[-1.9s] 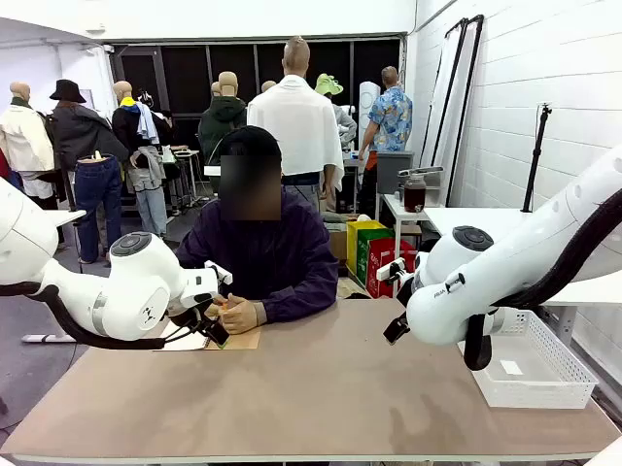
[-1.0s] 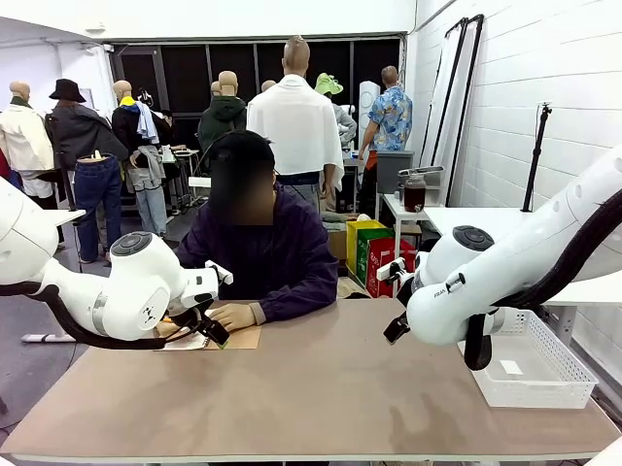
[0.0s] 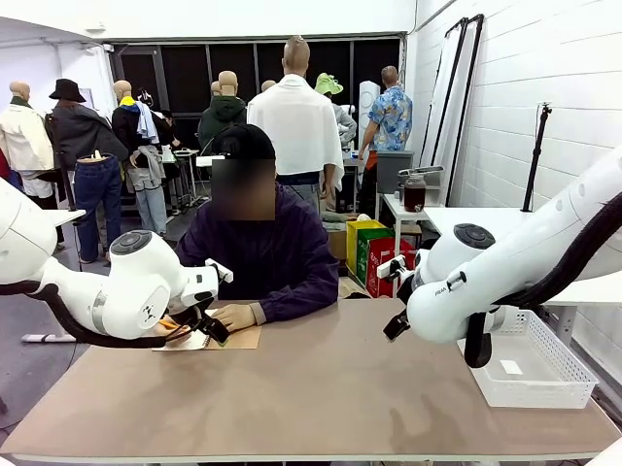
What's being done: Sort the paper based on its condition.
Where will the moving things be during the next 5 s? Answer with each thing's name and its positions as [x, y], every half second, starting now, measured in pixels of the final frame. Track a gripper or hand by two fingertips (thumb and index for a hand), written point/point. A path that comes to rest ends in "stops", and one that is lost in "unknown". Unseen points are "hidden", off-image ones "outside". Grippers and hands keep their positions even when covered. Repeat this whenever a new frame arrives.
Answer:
hand on the right: [216, 311]/[207, 321] [215, 312]/[204, 328] [215, 312]/[204, 328] [215, 312]/[204, 328] [213, 309]/[202, 333] stops
robot's left gripper: [223, 342]/[197, 327] [217, 308]/[190, 293] [208, 288]/[179, 273] stops
robot's right gripper: [415, 318]/[390, 335] [415, 285]/[389, 302] [419, 265]/[394, 283] stops

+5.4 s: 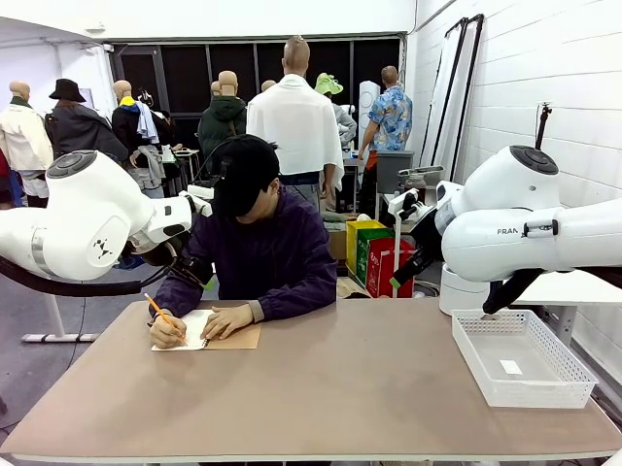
orange pencil: [165, 318] [164, 317] [162, 316] [158, 317] [155, 318] [152, 318] [149, 317] [147, 317] [145, 317] [174, 311] [215, 308]
hand on the left: [183, 331]/[179, 339] [181, 330]/[177, 338] [179, 330]/[175, 337] [174, 331]/[170, 339] [171, 332]/[167, 340] [167, 332]/[163, 339] [162, 331]/[158, 339] [160, 331]/[155, 338] [157, 330]/[152, 338] [178, 320]/[173, 333] [199, 312]/[195, 330]
hand on the right: [212, 308]/[201, 337] [212, 308]/[201, 337] [212, 308]/[201, 337] [212, 308]/[201, 337] [212, 308]/[201, 337] [212, 308]/[201, 337] [212, 308]/[201, 337] [212, 308]/[201, 337] [212, 308]/[201, 337] [213, 304]/[208, 326] [223, 302]/[225, 316]

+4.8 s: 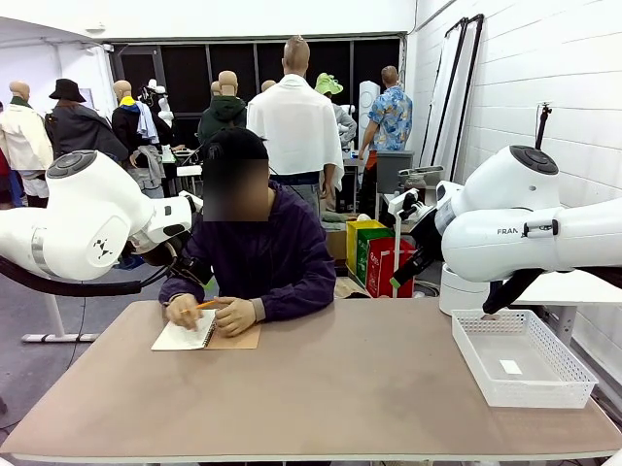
white sheet of paper: [184, 329] [184, 329] [184, 329] [184, 329] [183, 327] [183, 325] [189, 321] [205, 312] [215, 302] [227, 288] [232, 271]
orange pencil: [204, 305] [233, 313] [261, 321] [284, 327] stops
hand on the left: [199, 310]/[195, 328] [199, 316]/[195, 332] [199, 322]/[195, 336] [198, 328]/[194, 340] [197, 330]/[190, 341] [196, 332]/[185, 343] [202, 328]/[191, 338] [220, 315]/[215, 323] [231, 303]/[231, 311] [242, 282]/[245, 291] [236, 255]/[240, 265]
hand on the right: [215, 300]/[216, 315] [235, 305]/[240, 317] [254, 310]/[264, 319] [266, 315]/[278, 323] [248, 320]/[251, 330] [229, 324]/[225, 337] [218, 327]/[209, 341] [219, 327]/[210, 342] [220, 327]/[210, 343] [220, 327]/[210, 343] [224, 315]/[212, 332]

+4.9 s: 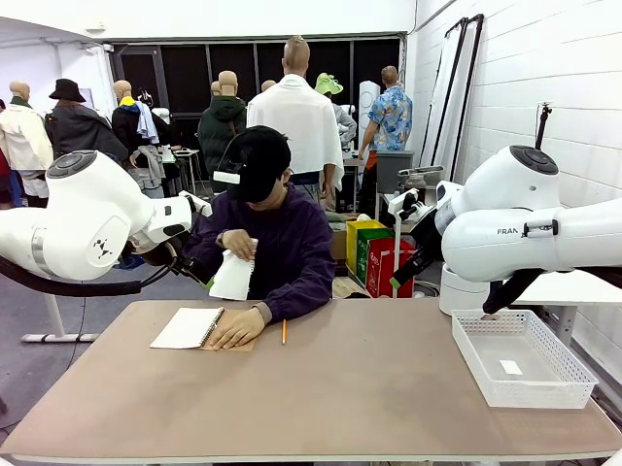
white sheet of paper: [234, 269] [222, 278] [224, 282] [226, 287] [223, 287] [223, 282] [279, 280] [325, 282] [330, 285] [330, 289] [331, 292]
hand on the left: [242, 252]/[249, 260] [213, 265]/[205, 282] [199, 272]/[200, 293] [184, 280]/[195, 304] [200, 291]/[217, 303] [208, 289]/[223, 295] [215, 293]/[223, 307] [216, 293]/[221, 310] [218, 299]/[218, 314] [226, 310]/[222, 321] [231, 315]/[227, 324]
hand on the right: [220, 327]/[210, 343] [240, 265]/[223, 287] [243, 278]/[230, 294] [246, 290]/[238, 301] [247, 294]/[240, 303] [251, 289]/[245, 297] [292, 282]/[285, 291] [327, 283]/[315, 292] [330, 286]/[318, 294] [329, 288]/[318, 297] [328, 290]/[318, 300]
robot's right gripper: [419, 264]/[395, 282] [419, 264]/[395, 282] [419, 264]/[395, 282] [419, 264]/[395, 282] [419, 264]/[395, 282] [419, 264]/[395, 282] [419, 264]/[395, 282] [419, 264]/[395, 282] [419, 264]/[394, 282] [421, 285]/[390, 285] [409, 297]/[378, 282]

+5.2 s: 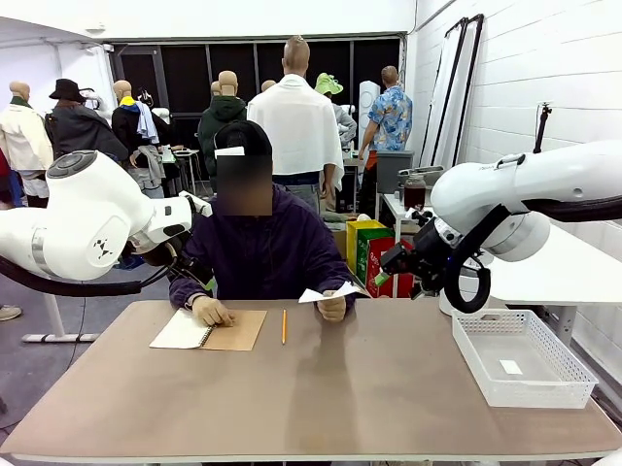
white sheet of paper: [331, 293] [331, 293] [331, 292] [331, 290] [331, 291] [331, 291] [331, 291] [332, 292] [351, 292] [396, 292] [443, 307]
orange pencil: [284, 327] [284, 327] [284, 327] [284, 327] [284, 327] [284, 327] [284, 327] [284, 327] [283, 327] [270, 322] [209, 300]
hand on the left: [232, 317]/[229, 325] [232, 317]/[229, 325] [232, 317]/[229, 325] [232, 317]/[229, 325] [232, 317]/[229, 325] [232, 317]/[229, 325] [232, 317]/[229, 325] [232, 317]/[229, 325] [232, 317]/[230, 325] [228, 315]/[226, 322] [208, 305]/[204, 313]
hand on the right: [328, 291]/[318, 301] [328, 291]/[318, 301] [328, 290]/[318, 300] [328, 290]/[318, 300] [328, 290]/[318, 300] [328, 290]/[318, 299] [328, 290]/[318, 299] [327, 289]/[318, 301] [310, 295]/[307, 312] [272, 313]/[276, 323] [231, 299]/[230, 311]
robot's right gripper: [410, 296]/[379, 282] [410, 296]/[379, 281] [392, 304]/[366, 279] [374, 300]/[355, 269] [366, 304]/[349, 274] [356, 303]/[344, 277] [350, 296]/[346, 287] [347, 290]/[347, 290] [355, 272]/[355, 272] [408, 276]/[407, 276] [457, 291]/[457, 291]

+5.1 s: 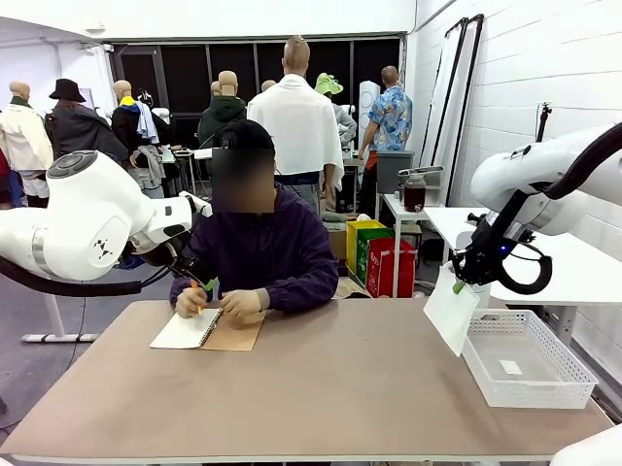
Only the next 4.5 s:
white sheet of paper: [452, 310] [457, 309] [469, 311] [487, 318] [487, 335] [495, 355] [498, 362] [506, 361] [508, 370] [508, 370]
orange pencil: [196, 295] [182, 307] [174, 314] [176, 315] [176, 314] [175, 313] [175, 313] [170, 313] stops
hand on the left: [204, 303]/[199, 311] [195, 317]/[193, 325] [190, 326]/[190, 335] [192, 326]/[190, 336] [192, 326]/[189, 336] [190, 326]/[187, 336] [189, 326]/[186, 336] [185, 327]/[182, 337] [181, 327]/[177, 337] [180, 327]/[176, 336]
hand on the right: [223, 296]/[221, 309] [216, 302]/[207, 327] [212, 306]/[199, 339] stops
robot's right gripper: [457, 291]/[456, 291] [453, 291]/[453, 291] [480, 289]/[479, 289] [494, 300]/[494, 300] [490, 317]/[490, 317] [497, 341]/[497, 341] [500, 348]/[493, 346] [516, 348]/[488, 340] [528, 342]/[488, 336] [528, 342]/[487, 336]

